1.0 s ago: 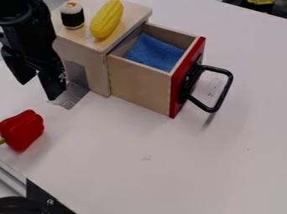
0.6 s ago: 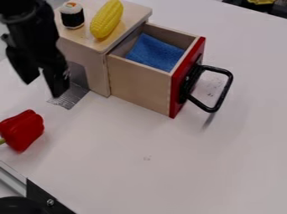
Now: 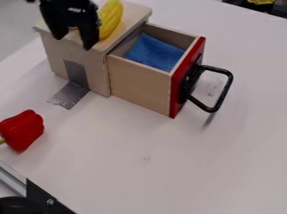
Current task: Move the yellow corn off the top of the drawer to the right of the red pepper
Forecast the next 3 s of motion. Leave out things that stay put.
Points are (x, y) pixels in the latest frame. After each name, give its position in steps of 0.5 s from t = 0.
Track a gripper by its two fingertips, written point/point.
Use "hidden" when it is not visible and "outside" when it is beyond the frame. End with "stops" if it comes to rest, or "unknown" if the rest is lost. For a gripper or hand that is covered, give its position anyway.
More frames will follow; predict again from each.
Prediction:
yellow corn: (107, 19) (106, 21) (104, 31) (103, 41) (92, 98) (83, 154) (87, 159)
black robot gripper: (58, 39)/(88, 49) (83, 33)/(112, 41) (83, 42)/(110, 52) (83, 52)/(108, 62) (74, 107)/(95, 120) (63, 161)/(83, 177) (59, 161)/(83, 182)

